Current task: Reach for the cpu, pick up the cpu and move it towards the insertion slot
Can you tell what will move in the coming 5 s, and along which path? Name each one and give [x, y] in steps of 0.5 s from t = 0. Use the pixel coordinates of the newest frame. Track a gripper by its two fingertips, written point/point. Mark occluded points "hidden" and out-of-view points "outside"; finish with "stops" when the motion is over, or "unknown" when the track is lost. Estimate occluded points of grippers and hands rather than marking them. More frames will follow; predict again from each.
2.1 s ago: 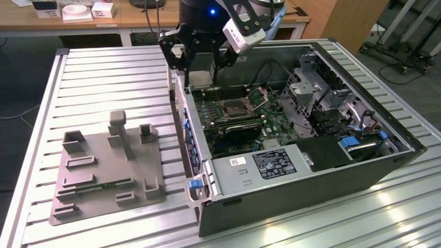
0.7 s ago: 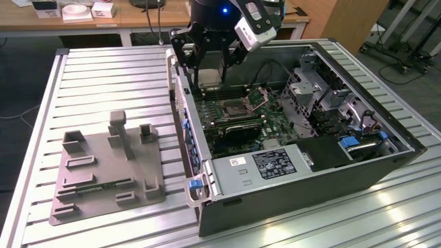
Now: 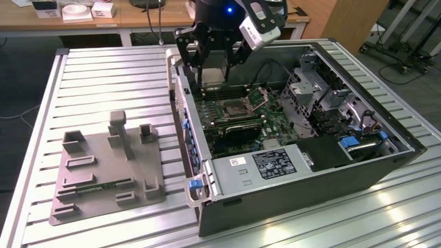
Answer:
square silver CPU: [212, 76] [215, 76] [218, 75] [221, 74] [223, 74] [226, 73] [229, 73] [232, 72] [234, 72] [237, 71] [240, 70]
gripper: [224, 79]/[202, 81] [227, 79]/[205, 80] [230, 78]/[208, 79] [232, 78]/[211, 79] [235, 77]/[213, 78] [237, 76]/[216, 78] [240, 76]/[219, 77] [242, 75]/[221, 76] [245, 75]/[224, 76] [247, 74]/[227, 75] [249, 74]/[229, 75]

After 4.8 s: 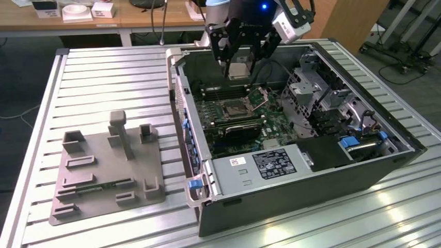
square silver CPU: [238, 70] [241, 70] [244, 69] [247, 68] [249, 68] [251, 67] [253, 67] [254, 67] [255, 67] [254, 65] [253, 63]
gripper: [248, 74]/[228, 75] [251, 73]/[231, 74] [254, 73]/[234, 74] [256, 72]/[236, 73] [258, 72]/[238, 72] [260, 71]/[241, 72] [263, 70]/[243, 71] [265, 70]/[246, 71] [264, 70]/[244, 71] [263, 69]/[244, 70] [261, 66]/[243, 67]

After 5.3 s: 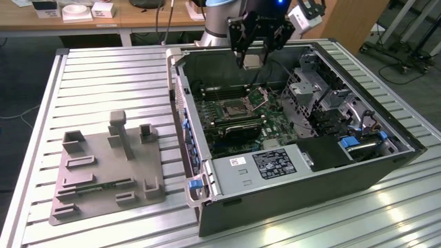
square silver CPU: [252, 62] [253, 60] [253, 59] [254, 57] [254, 55] [254, 54] [254, 53] [254, 52] [254, 52] [253, 52] [249, 51]
gripper: [261, 65]/[242, 66] [261, 64]/[243, 64] [262, 62]/[244, 63] [263, 61]/[245, 61] [262, 59]/[245, 59] [262, 57]/[245, 57] [262, 55]/[245, 56] [262, 55]/[245, 56] [262, 55]/[245, 56] [262, 55]/[245, 56] [258, 54]/[241, 55]

